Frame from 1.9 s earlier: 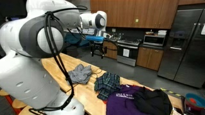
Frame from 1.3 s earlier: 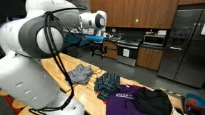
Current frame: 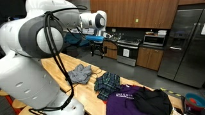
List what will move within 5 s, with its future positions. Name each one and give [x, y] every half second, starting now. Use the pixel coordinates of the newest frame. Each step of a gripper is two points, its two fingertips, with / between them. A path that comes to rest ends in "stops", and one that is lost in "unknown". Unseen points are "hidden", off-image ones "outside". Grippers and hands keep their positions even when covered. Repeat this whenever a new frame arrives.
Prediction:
gripper: [102, 59]/[93, 57] [102, 59]/[93, 57] [102, 58]/[93, 57] [104, 59]/[95, 58] [108, 63]/[100, 62] [110, 66]/[102, 64] [111, 69]/[103, 67] [113, 71]/[105, 69] [113, 71]/[105, 69] [113, 71]/[105, 70] [110, 76]/[103, 75]

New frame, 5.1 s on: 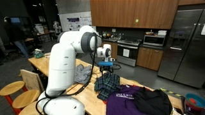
green plaid garment: [107, 85] [107, 85] [107, 85] [107, 85] [107, 85] [108, 86] [108, 86] [108, 86] [109, 86] [110, 86] [113, 87]
gripper: [110, 77]/[103, 76] [111, 81]/[104, 80] [111, 82]/[104, 81] [111, 81]/[104, 79] [111, 80]/[104, 79] [112, 83]/[105, 82] [111, 84]/[107, 82] [111, 84]/[109, 83] [111, 84]/[109, 84] [110, 85]/[109, 84] [114, 87]/[112, 86]

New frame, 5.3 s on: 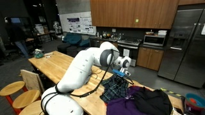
green plaid garment: [115, 88] [120, 90] [125, 92] [133, 94] [139, 96] [141, 96] [141, 96] [140, 95] stops
purple printed shirt: [126, 103] [128, 104] [130, 106] [133, 108] [136, 109] stops
black garment: [153, 102] [155, 102] [156, 103] [162, 105] [168, 107] stops
gripper: [117, 88]/[115, 87] [121, 90]/[120, 89] [129, 92]/[127, 91] [136, 95]/[135, 94] [144, 98]/[142, 97] [145, 98]/[143, 96] [138, 88]/[133, 85] [126, 80]/[120, 76] [116, 77]/[109, 75] [107, 71]/[100, 71] [102, 69]/[95, 69]

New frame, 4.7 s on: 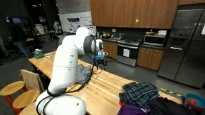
gripper: [104, 70]/[97, 70] [100, 69]/[92, 69] [99, 68]/[91, 68] [99, 68]/[91, 68] [98, 68]/[90, 68] [97, 69]/[90, 71] [95, 68]/[89, 70] [92, 65]/[86, 68] [92, 67]/[86, 69] [91, 68]/[85, 70] [91, 68]/[85, 69]

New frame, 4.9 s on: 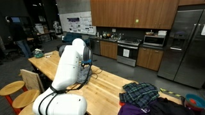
gray garment: [79, 75] [79, 75] [79, 75] [80, 76] [81, 77] [83, 78] [87, 78] [92, 79] [97, 78] [99, 79] [99, 80]
gripper: [91, 68]/[85, 69] [91, 70]/[85, 70] [89, 70]/[88, 70] [87, 72]/[87, 72] [87, 74]/[87, 74] [90, 75]/[90, 75] [98, 71]/[98, 71] [103, 67]/[103, 67] [109, 62]/[108, 62] [112, 59]/[112, 59] [113, 59]/[109, 59]

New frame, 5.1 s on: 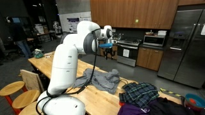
gripper: [111, 60]/[106, 60] [104, 65]/[97, 65] [99, 72]/[92, 72] [99, 77]/[92, 76] [101, 80]/[94, 78] [106, 85]/[99, 82] [106, 85]/[99, 82] [107, 85]/[101, 82] [109, 85]/[103, 82] [111, 85]/[105, 82] [111, 90]/[106, 85]

